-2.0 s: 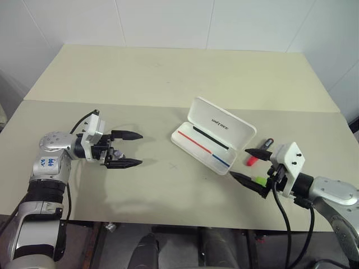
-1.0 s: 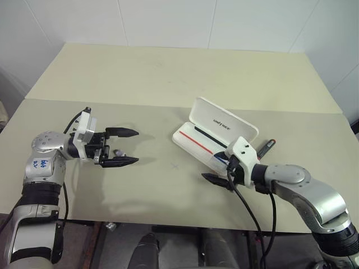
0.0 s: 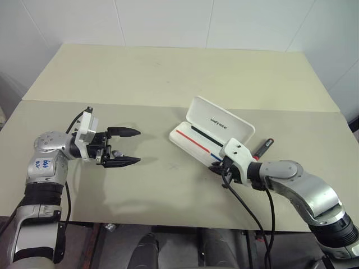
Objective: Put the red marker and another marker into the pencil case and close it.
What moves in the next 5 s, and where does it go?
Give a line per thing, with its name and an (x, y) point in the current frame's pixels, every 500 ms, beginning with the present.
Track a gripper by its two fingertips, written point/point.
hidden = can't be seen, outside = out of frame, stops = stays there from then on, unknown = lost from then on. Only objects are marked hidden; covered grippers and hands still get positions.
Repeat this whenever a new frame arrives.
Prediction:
white pencil case: (211, 136) (201, 143) (191, 151) (182, 155) stops
red and black marker: (261, 152) (261, 152) (261, 152) (261, 152) (261, 152) (261, 152) (261, 152) (261, 152) (263, 155) (262, 140) (216, 106)
left gripper: (141, 133)/(141, 159) (140, 134)/(140, 160) (140, 135)/(140, 162) (140, 136)/(141, 163) (140, 136)/(141, 163) (144, 133)/(144, 161) (146, 134)/(146, 161) stops
right gripper: (211, 164)/(208, 168) (208, 171)/(206, 175) (205, 178)/(204, 182) (201, 180)/(202, 191) (200, 166)/(203, 196) (232, 151)/(231, 179) (265, 127)/(250, 147) (271, 134)/(250, 147) (269, 142)/(251, 152) (262, 133)/(255, 137) (213, 101)/(208, 108)

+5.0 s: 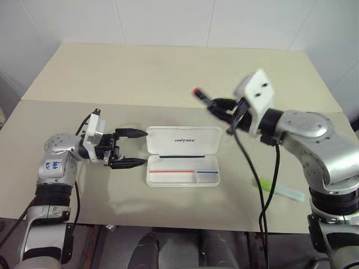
red and black marker: (216, 106) (181, 161) stops
green-capped highlighter: (279, 189) (279, 189) (279, 189) (279, 189) (279, 189) (279, 189) (278, 184) (278, 174) (238, 153) (191, 167) (171, 173)
left gripper: (148, 134)/(148, 161) (147, 137)/(146, 164) (143, 139)/(143, 166) (142, 138)/(142, 165) (145, 138)/(145, 165) (147, 143)/(148, 170) (148, 142)/(149, 169) (149, 141)/(150, 169) (150, 139)/(151, 166) (144, 141)/(145, 168) (138, 141)/(140, 168)
right gripper: (213, 101)/(208, 108) (177, 156)/(176, 165) (173, 156)/(174, 164) (169, 147)/(172, 177) (211, 156)/(214, 186) (256, 166)/(253, 193) (271, 175)/(268, 187) (272, 166)/(269, 175) (229, 144)/(227, 155) (185, 160)/(184, 171) (166, 168)/(164, 178)

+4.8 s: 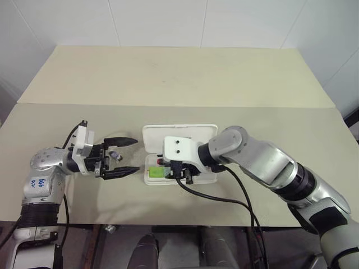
left gripper: (138, 141)/(140, 168) (138, 141)/(140, 168) (137, 140)/(140, 167) (130, 138)/(135, 164) (106, 133)/(120, 149) (101, 140)/(117, 152) (107, 146)/(120, 162) (113, 146)/(124, 163) (115, 148)/(125, 167) (114, 141)/(122, 161) (118, 141)/(122, 162)
right gripper: (167, 167)/(165, 177) (165, 168)/(163, 180) (163, 170)/(162, 184) (160, 154)/(161, 184) (172, 150)/(171, 182) (179, 150)/(177, 181) (180, 149)/(178, 181) (180, 148)/(178, 180) (182, 148)/(180, 179) stops

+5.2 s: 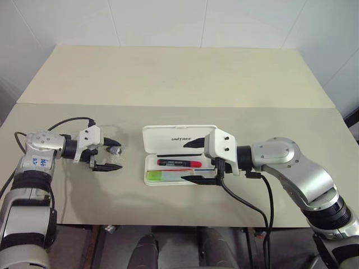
small grey-purple eraser: (113, 151) (113, 151) (113, 151) (113, 151) (113, 151) (129, 132) (150, 129) (185, 139) (208, 152) (205, 162) (210, 168)
left gripper: (122, 145)/(123, 167) (119, 135)/(118, 157) (119, 135)/(118, 153) (117, 142)/(116, 154) (114, 149)/(113, 155) (130, 130)/(131, 137) (151, 126)/(153, 135) (185, 137)/(187, 146) (207, 149)/(210, 159) (204, 159)/(206, 166) (210, 165)/(212, 173)
right gripper: (183, 146)/(181, 177) (182, 145)/(180, 176) (182, 145)/(179, 175) (182, 145)/(179, 175) (182, 145)/(179, 175) (207, 146)/(202, 176) (230, 148)/(224, 178) (246, 150)/(240, 181) (256, 152)/(250, 183) (259, 151)/(251, 182) (259, 153)/(250, 183)

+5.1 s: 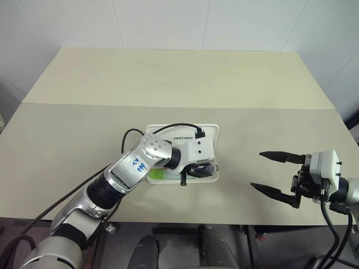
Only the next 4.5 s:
white pencil case: (183, 154) (183, 154) (183, 154) (183, 154) (183, 154) (183, 155) (183, 162) (183, 167) stops
left gripper: (211, 166)/(213, 174) (213, 155)/(211, 179) (200, 121)/(203, 143) (171, 104)/(173, 115) (152, 110)/(152, 112) (158, 124)/(157, 126) (167, 140)/(166, 142) (170, 160)/(169, 162) (173, 157)/(171, 162) (174, 142)/(172, 152)
right gripper: (259, 154)/(250, 183) (259, 154)/(250, 183) (257, 149)/(249, 180) (256, 146)/(248, 177) (256, 142)/(251, 174) (259, 133)/(257, 166) (259, 128)/(259, 160) stops

